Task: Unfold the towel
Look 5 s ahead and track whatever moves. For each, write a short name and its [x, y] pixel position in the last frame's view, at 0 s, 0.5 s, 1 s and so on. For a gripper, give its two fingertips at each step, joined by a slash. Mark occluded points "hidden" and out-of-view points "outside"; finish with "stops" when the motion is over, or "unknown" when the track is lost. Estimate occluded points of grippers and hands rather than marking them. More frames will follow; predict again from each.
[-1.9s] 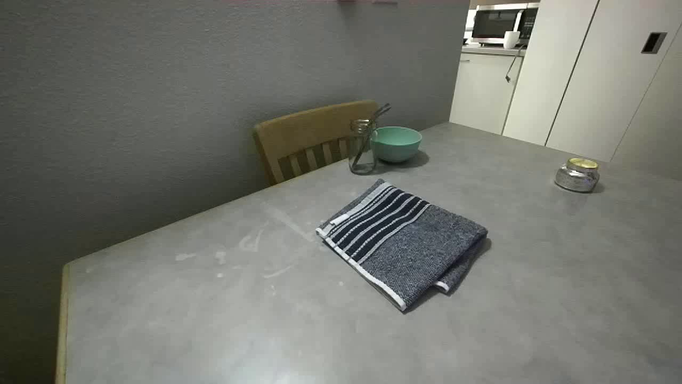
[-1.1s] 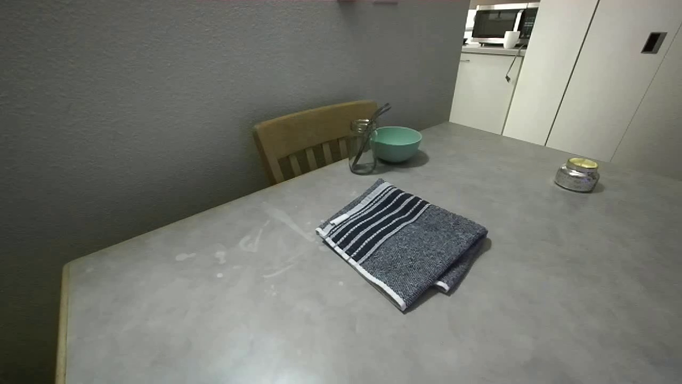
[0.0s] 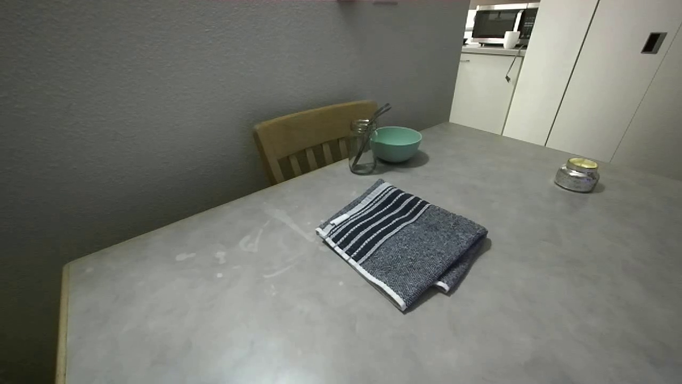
gripper: outside outside [559, 76]/[542, 88] [545, 86]/[527, 100] [484, 129]/[465, 159] [467, 138]/[447, 169] [446, 174]/[431, 210] [430, 194]/[418, 233] [428, 215]/[418, 260] [424, 233]/[406, 284] [408, 231]/[379, 279]

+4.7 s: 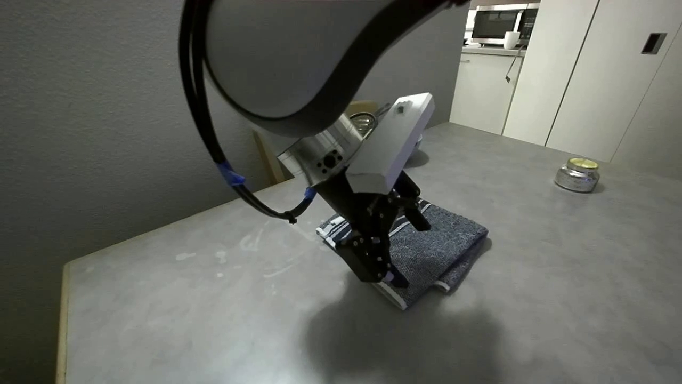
gripper: [421, 231]/[402, 282] [402, 234]/[367, 278] [408, 244]/[368, 280] [394, 253]/[358, 290] [417, 269]/[384, 314] [437, 250]/[407, 297] [439, 247]/[409, 292] [438, 248]/[407, 293] [436, 249]/[406, 294] [430, 248]/[399, 293] [413, 249]/[382, 297]

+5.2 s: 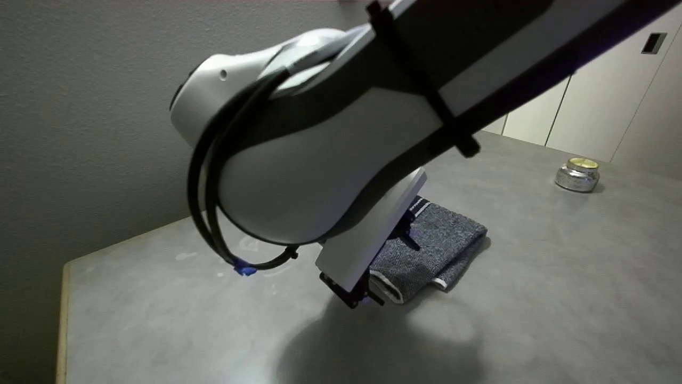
dark blue striped towel: [403, 240] [403, 240] [405, 236] [408, 232] [409, 231] [403, 236] [384, 245] [377, 247] [379, 246] [393, 242] [411, 238]
gripper: [410, 249]/[379, 298] [412, 240]/[385, 286] [412, 227]/[387, 271] [412, 233]/[395, 263] [403, 255]/[400, 262] [392, 264]/[391, 267] [355, 268]/[353, 271] [348, 263]/[347, 266] [362, 219]/[361, 222] [424, 176]/[423, 179] [472, 156]/[471, 158]

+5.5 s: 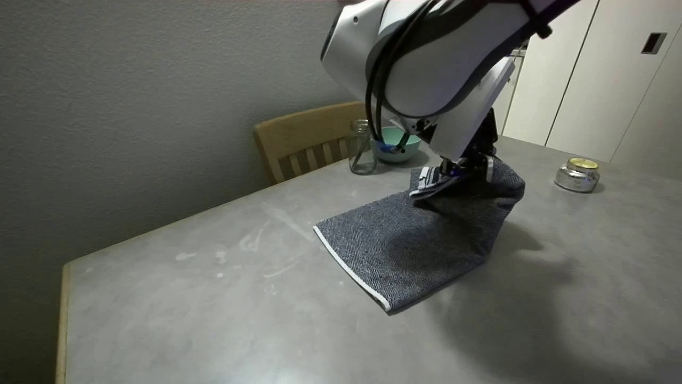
gripper: [495, 165]/[493, 168] [515, 166]/[497, 188] [478, 184]/[446, 234] [446, 223]/[419, 275] [453, 202]/[421, 250] [478, 177]/[438, 218] [483, 188]/[442, 228] [508, 202]/[462, 224] [516, 208]/[469, 225] [500, 200]/[456, 211] [481, 209]/[444, 208]

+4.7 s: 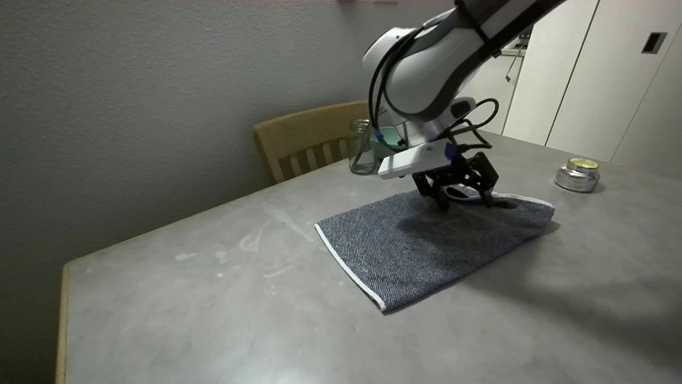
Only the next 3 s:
gripper: [488, 204]/[447, 209] [480, 208]/[443, 207] [476, 201]/[444, 194] [487, 200]/[459, 185] [499, 198]/[475, 180] [481, 175]/[450, 165] [482, 134]/[443, 133]

